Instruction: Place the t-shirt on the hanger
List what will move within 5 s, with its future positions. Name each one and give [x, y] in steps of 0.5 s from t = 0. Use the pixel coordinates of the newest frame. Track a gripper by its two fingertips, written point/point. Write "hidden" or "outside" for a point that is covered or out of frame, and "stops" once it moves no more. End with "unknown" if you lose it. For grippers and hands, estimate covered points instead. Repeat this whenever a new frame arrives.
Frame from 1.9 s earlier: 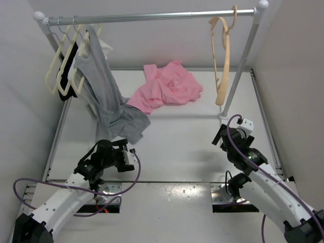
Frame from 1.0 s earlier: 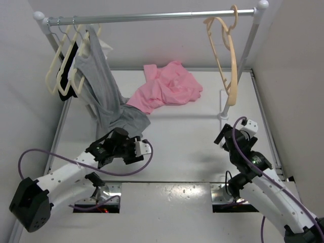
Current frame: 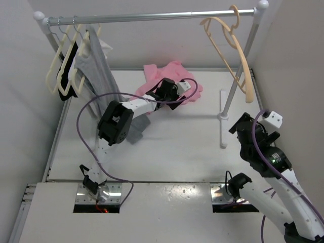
pink t-shirt: [167, 88] [167, 88] [172, 123] [171, 128] [170, 129] [168, 129] [166, 122] [168, 125] stops
peach plastic hanger: [231, 53] [228, 52] [229, 52] [232, 51] [232, 51] [229, 50] [232, 48] [228, 48] stops
robot's left gripper: [171, 93]/[179, 104] [171, 108]/[171, 108] [149, 149]/[148, 151] [153, 143]/[150, 151] [170, 121]/[172, 132] [170, 133]/[170, 133] [177, 147]/[176, 149] [169, 125]/[168, 138] [149, 117]/[151, 130] [150, 127]/[150, 127] [149, 128]/[149, 128]
robot's right gripper: [238, 123]/[257, 135] [231, 127]/[251, 136] [212, 137]/[229, 142] [201, 142]/[206, 143] [194, 134]/[205, 138] [197, 133]/[197, 133] [180, 109]/[180, 109] [179, 114]/[190, 115] [187, 126]/[199, 128] [190, 137]/[204, 139] [191, 154]/[191, 154]

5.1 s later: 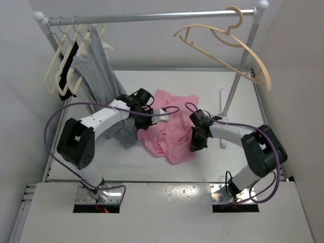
pink t-shirt: [170, 126] [163, 123] [162, 120] stops
peach plastic hanger: [228, 48] [229, 47] [230, 48] [229, 49] [229, 49] [231, 50] [230, 50] [230, 50] [228, 49] [219, 40] [217, 40]
robot's left gripper: [147, 129]/[147, 129] [131, 155]/[126, 161] [147, 145]/[140, 157] [158, 150]/[147, 162] [153, 161]/[144, 168] [149, 164]/[146, 168] stops
robot's right gripper: [192, 150]/[192, 150] [189, 112]/[189, 112] [188, 100]/[189, 101] [189, 117]/[202, 117] [197, 138]/[212, 138] [182, 134]/[192, 130] [178, 82]/[182, 76] [231, 42]/[253, 44] [228, 58]/[250, 58] [233, 65]/[235, 65] [235, 60]/[236, 60]

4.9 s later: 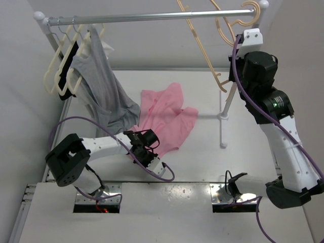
peach plastic hanger: [219, 39] [208, 42] [203, 77] [198, 113] [203, 116] [203, 118] [202, 119] [200, 119] [201, 122] [198, 122] [197, 120]
robot's left gripper: [149, 164]/[146, 167] [149, 164]/[146, 167] [148, 165]/[147, 166] [149, 149]/[149, 149] [151, 120]/[151, 120] [148, 109]/[148, 109] [150, 106]/[150, 106] [150, 108]/[150, 108] [151, 107]/[151, 107] [153, 101]/[153, 101] [155, 99]/[155, 99]
robot's right gripper: [235, 61]/[236, 61] [229, 63]/[230, 63] [218, 89]/[219, 88] [218, 124]/[219, 124] [223, 127]/[224, 126] [226, 127]/[227, 127] [222, 128]/[223, 127] [219, 126]/[220, 125] [220, 129]/[221, 129] [217, 129]/[218, 129] [215, 126]/[216, 125]

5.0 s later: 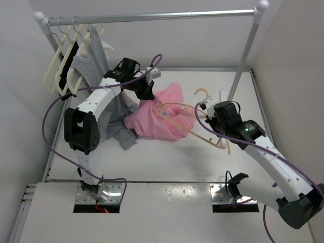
peach plastic hanger: [197, 120] [192, 115] [194, 110] [191, 109] [193, 110] [191, 105] [192, 104] [192, 103] [190, 104] [189, 105] [190, 106]
robot's left gripper: [154, 99]/[154, 99] [157, 100]/[157, 100] [155, 100]/[155, 100] [150, 97]/[150, 97] [149, 100]/[149, 100] [148, 101]/[148, 101] [148, 101]/[148, 101] [148, 103]/[148, 103] [149, 102]/[149, 102] [151, 107]/[151, 107] [152, 107]/[152, 107]
robot's right gripper: [216, 126]/[217, 125] [210, 120]/[210, 119] [211, 113]/[212, 113] [213, 112]/[213, 111] [214, 107]/[215, 106] [212, 98]/[212, 98] [211, 96]/[212, 95] [211, 92]/[211, 91] [210, 90]/[210, 89] [209, 93]/[209, 92] [208, 98]/[208, 97]

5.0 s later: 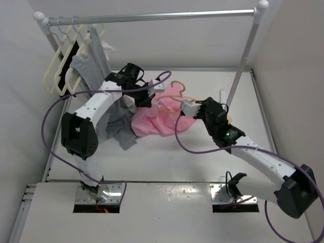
pink t-shirt: [163, 112] [163, 112] [162, 110] [161, 109] [159, 111] [158, 113] [157, 114] stops
peach plastic hanger: [190, 106] [189, 109] [189, 109] [189, 109] [188, 111] [188, 112] [187, 114] [184, 114] [176, 105] [175, 101] [176, 97]
robot's left gripper: [152, 107]/[152, 107] [154, 98]/[154, 98] [161, 99]/[161, 99] [167, 96]/[167, 96] [164, 98]/[165, 105] [165, 102]/[165, 110] [167, 108]/[167, 110] [165, 108]/[165, 109] [160, 101]/[161, 102] [159, 99]/[160, 100] [160, 97]/[161, 98]
robot's right gripper: [208, 98]/[208, 97] [210, 105]/[210, 104] [208, 106]/[208, 105] [206, 107]/[206, 106] [206, 108]/[207, 107] [205, 109]/[206, 108] [206, 108]/[206, 107] [200, 113]/[211, 103] [182, 94]/[198, 85] [181, 110]/[186, 108] [175, 126]/[184, 129]

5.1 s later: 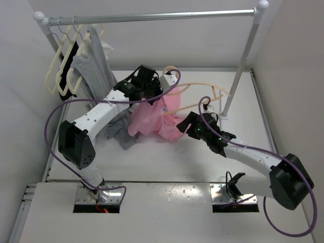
pink t-shirt: [157, 116] [157, 115] [158, 114] [160, 116] [164, 119] [167, 119] [169, 118] [170, 118] [171, 118] [171, 117] [172, 114]
peach plastic hanger: [177, 96] [177, 93] [176, 92] [174, 97] [166, 105] [164, 109] [164, 110] [165, 108] [166, 106] [166, 104] [168, 101]
robot's left gripper: [160, 97]/[161, 98] [160, 97]/[161, 98] [162, 92]/[163, 93] [152, 101]/[153, 102] [146, 108]/[146, 110] [145, 105]/[145, 107] [144, 104]/[145, 106] [146, 99]/[147, 101] [146, 101]/[147, 103] [145, 101]/[145, 102] [148, 98]/[148, 99]
robot's right gripper: [177, 125]/[186, 129] [175, 120]/[182, 125] [170, 125]/[171, 126] [193, 122]/[193, 122] [209, 120]/[209, 120] [215, 117]/[215, 117] [217, 117]/[217, 117] [217, 114]/[217, 114] stops

